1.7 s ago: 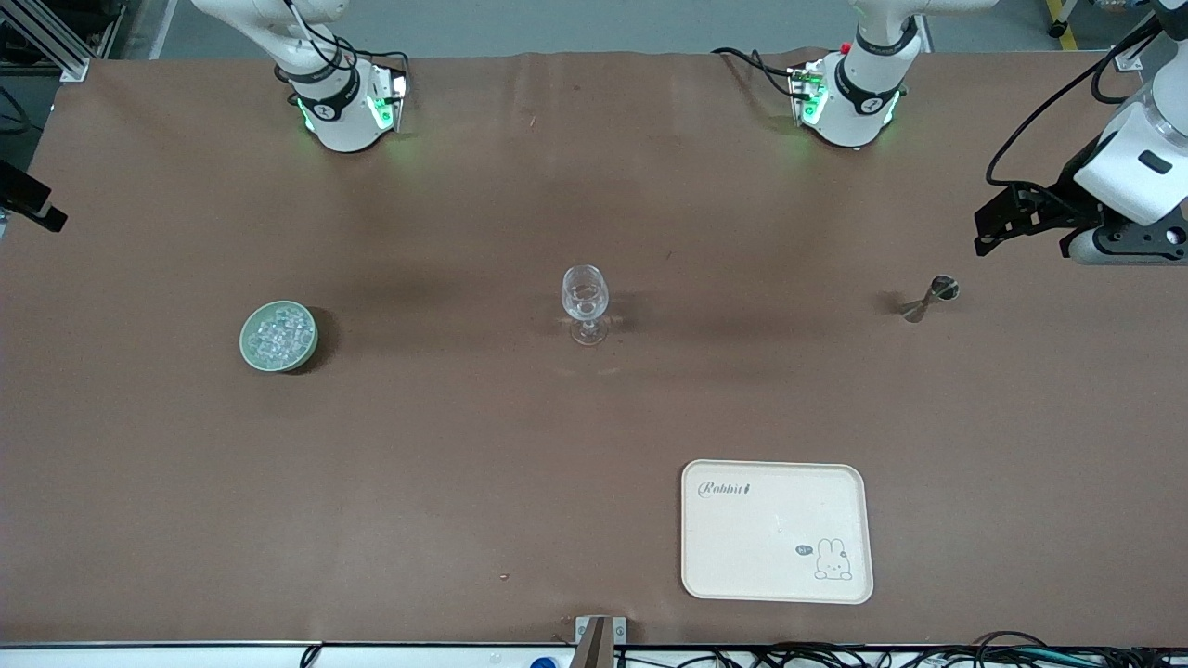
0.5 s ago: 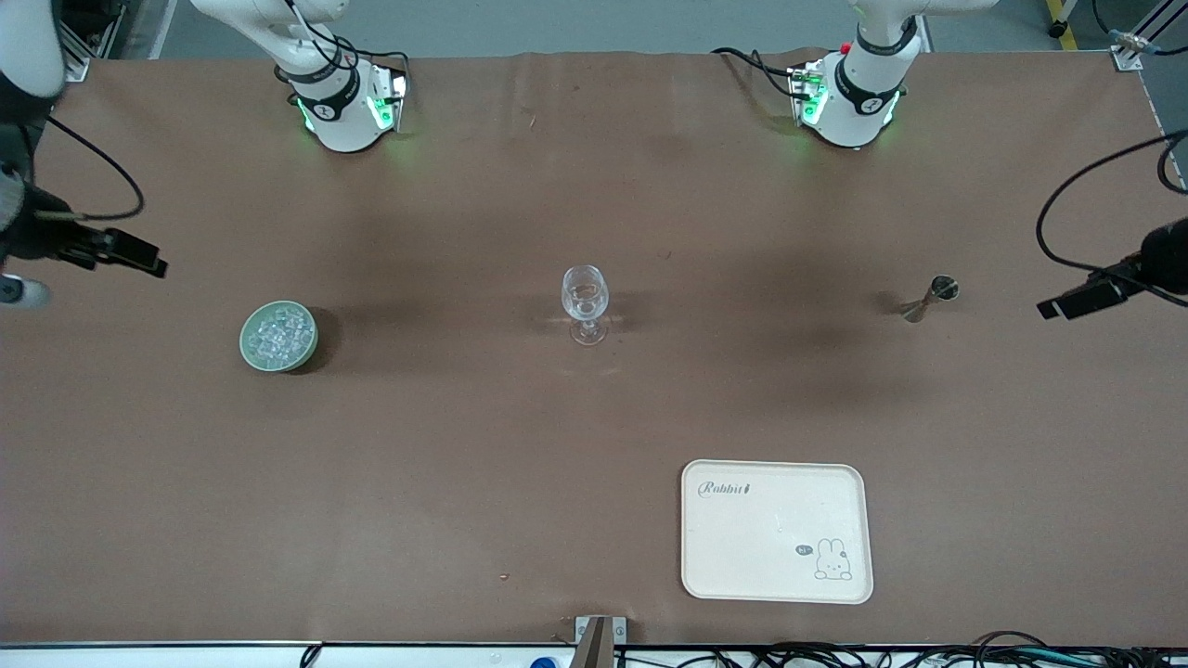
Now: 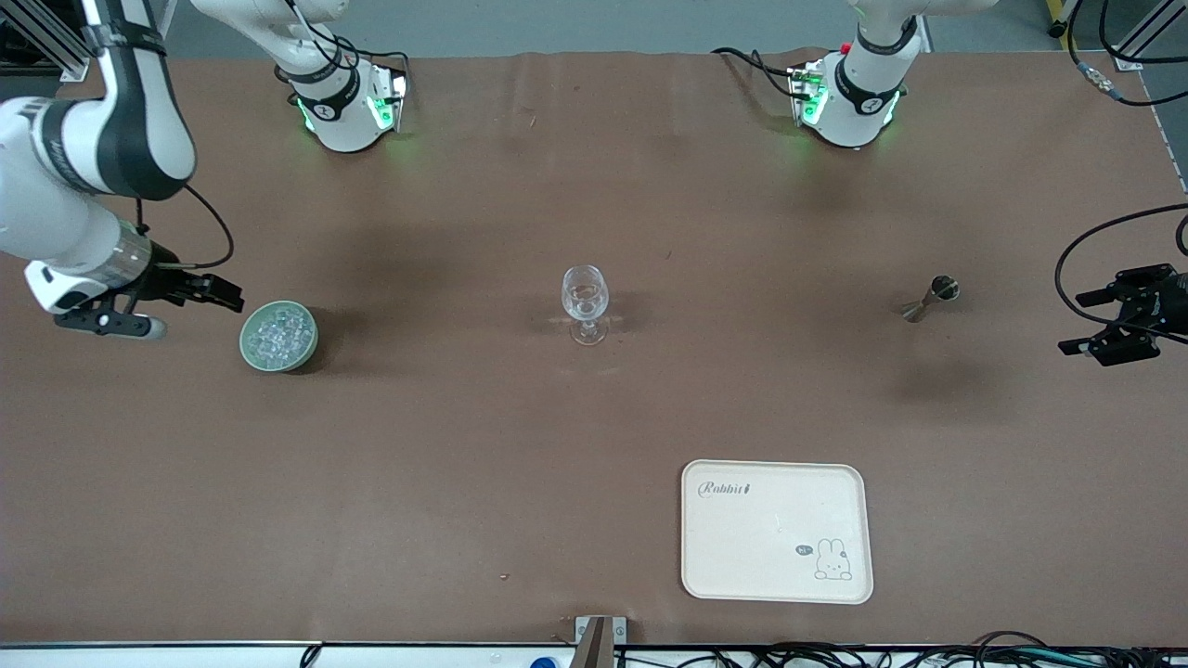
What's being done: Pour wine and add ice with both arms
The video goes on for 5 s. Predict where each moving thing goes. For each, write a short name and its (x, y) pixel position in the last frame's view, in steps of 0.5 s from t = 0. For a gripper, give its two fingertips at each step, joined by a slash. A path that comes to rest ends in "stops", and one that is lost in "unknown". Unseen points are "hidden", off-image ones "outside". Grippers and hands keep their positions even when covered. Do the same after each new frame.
steel jigger: (930, 299) (930, 299) (930, 299) (930, 299) (930, 299) (930, 299) (929, 298) (928, 295) (901, 284) (857, 270) (737, 257)
robot's left gripper: (1062, 348)/(1077, 304) (1037, 345)/(1036, 297) (994, 319)/(992, 273) (949, 320)/(945, 277) (930, 322)/(924, 280) (928, 322)/(921, 285) (917, 309)/(914, 298) (918, 305)/(915, 294) (908, 298)/(906, 286) (846, 283)/(846, 269) (728, 271)/(731, 258)
robot's right gripper: (185, 300)/(239, 305) (226, 315)/(271, 319) (264, 324)/(295, 325) (274, 327)/(305, 328) (279, 326)/(304, 327) (286, 325)/(298, 326) (282, 320)/(285, 320) (270, 325)/(277, 326) (266, 333)/(298, 334) (279, 331)/(294, 332) (269, 323)/(285, 324)

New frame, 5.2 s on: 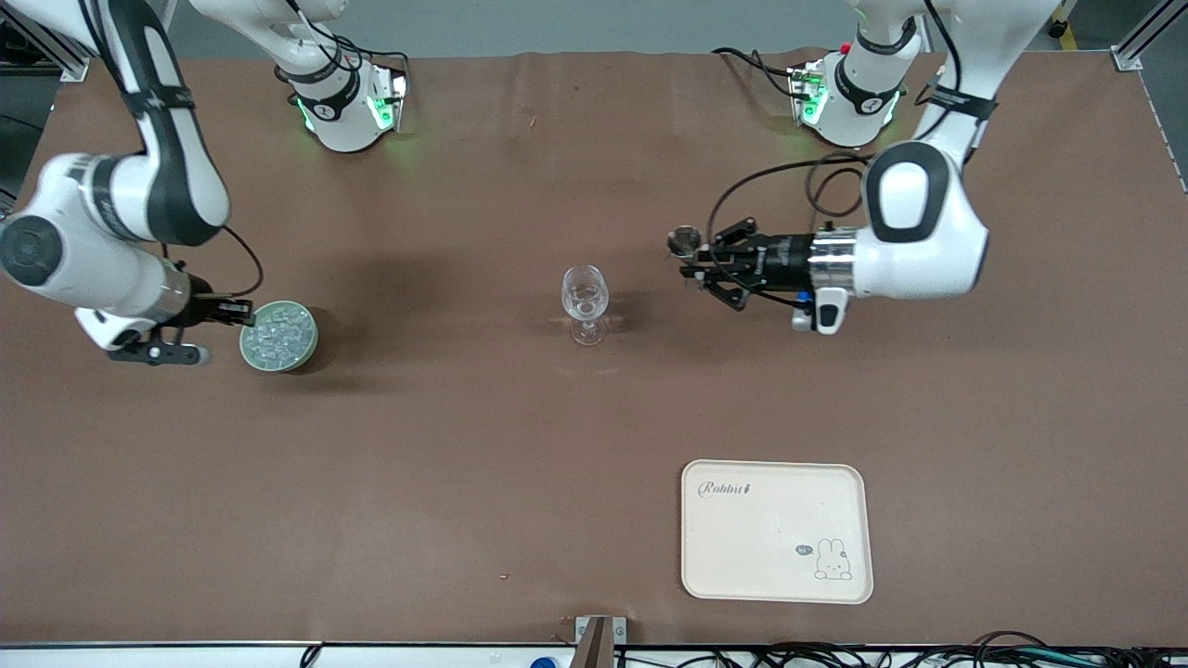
steel jigger: (687, 254) (645, 264) (612, 278) (608, 282) (604, 279) (629, 283) (708, 343) (783, 418) (803, 459) (813, 481) (819, 492)
robot's left gripper: (681, 271)/(684, 258) (626, 280)/(628, 268) (617, 298)/(619, 286) (614, 303)/(618, 291) (613, 301)/(617, 289) (625, 298)/(628, 285) (699, 358)/(699, 345) (786, 439)/(783, 425) (796, 479)/(791, 466) (806, 501)/(800, 489) (814, 507)/(808, 495)
robot's right gripper: (235, 318)/(252, 319) (108, 289)/(130, 291) (24, 239)/(49, 243) (21, 235)/(46, 239) (31, 230)/(55, 234) (33, 230)/(57, 233) (146, 234)/(169, 239) (359, 228)/(380, 236) (523, 253)/(540, 262) (567, 261)/(584, 270) (564, 268)/(581, 277)

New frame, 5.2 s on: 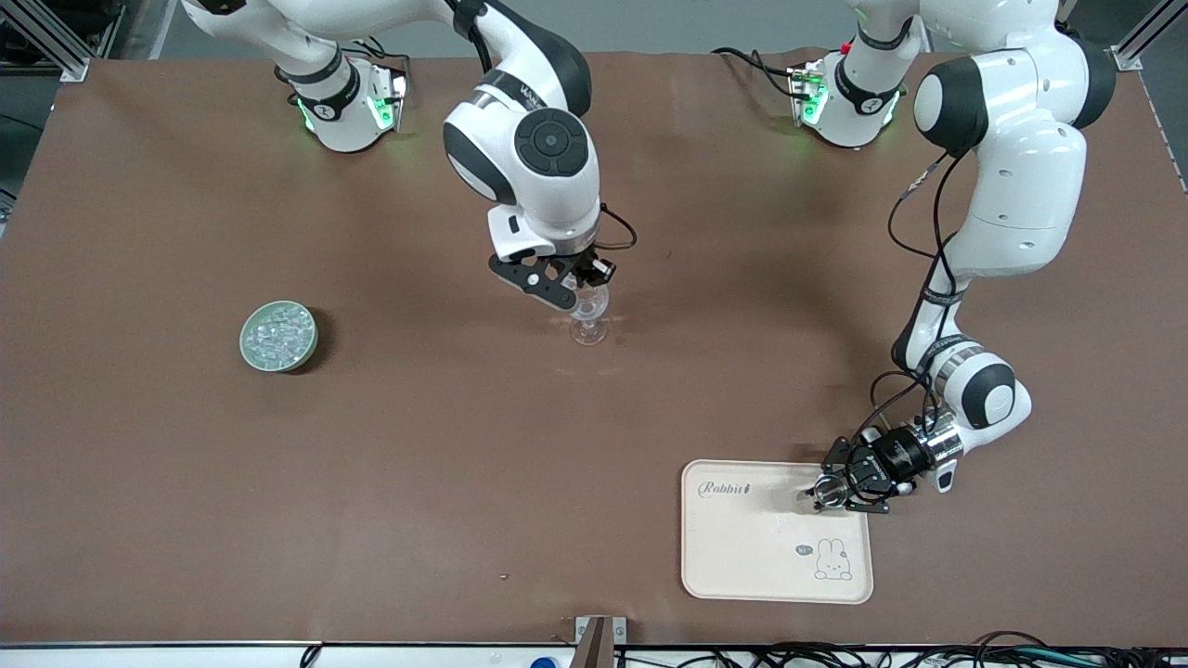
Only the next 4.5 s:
robot's left gripper: (815, 508)/(809, 496) (835, 523)/(810, 484) (893, 521)/(860, 471) (917, 491)/(896, 437) (944, 481)/(939, 428) (1000, 471)/(997, 420) (1007, 394)/(1055, 373) (997, 286)/(1070, 291) (982, 222)/(1061, 229) (971, 243)/(1046, 250)
robot's right gripper: (564, 271)/(581, 280) (568, 275)/(585, 283) (567, 277)/(584, 285) (565, 281)/(582, 289) (559, 278)/(588, 293) (506, 274)/(557, 304) (267, 270)/(330, 305) (87, 283)/(160, 310) (28, 266)/(105, 285) (8, 250)/(83, 264)

